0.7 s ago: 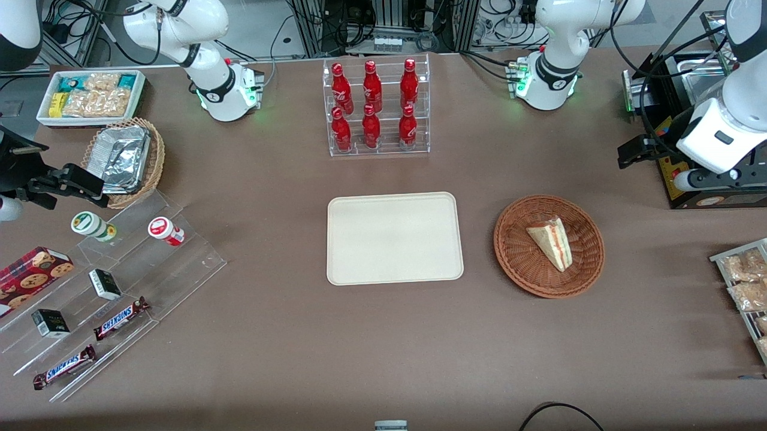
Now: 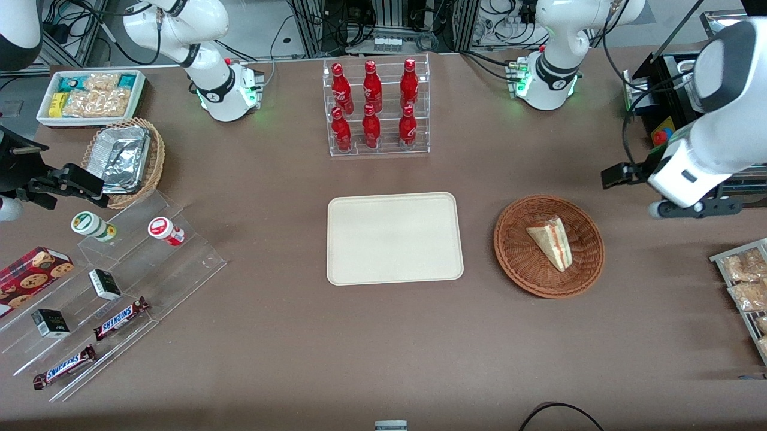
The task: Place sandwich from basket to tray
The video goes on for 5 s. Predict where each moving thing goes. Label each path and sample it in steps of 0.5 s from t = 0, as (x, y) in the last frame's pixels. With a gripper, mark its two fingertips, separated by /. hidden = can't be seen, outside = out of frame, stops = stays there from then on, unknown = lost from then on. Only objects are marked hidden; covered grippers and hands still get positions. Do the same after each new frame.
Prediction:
wrapped triangular sandwich: (551, 242) (551, 242) (551, 242) (551, 242) (551, 242) (551, 242) (551, 242) (551, 237) (520, 236) (471, 237) (419, 237)
gripper: (607, 184)/(651, 181) (579, 208)/(618, 206) (564, 222)/(599, 216) (549, 229)/(578, 214) (545, 233)/(570, 214) (541, 238)/(565, 220) (541, 238)/(556, 226) (548, 228)/(553, 224) (523, 217)/(529, 215) (470, 221)/(475, 219) (412, 219)/(417, 218)

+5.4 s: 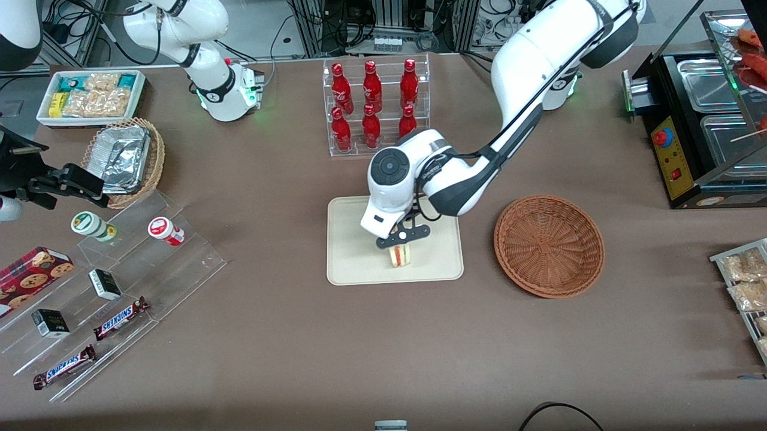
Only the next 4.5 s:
gripper: (392, 227)/(397, 225) (392, 226)/(397, 224) (388, 225)/(398, 222) (376, 227)/(407, 217) (424, 230)/(460, 218) (476, 230)/(514, 218) (509, 216)/(550, 208) (553, 185)/(597, 182) (617, 156)/(664, 157) (648, 144)/(699, 144)

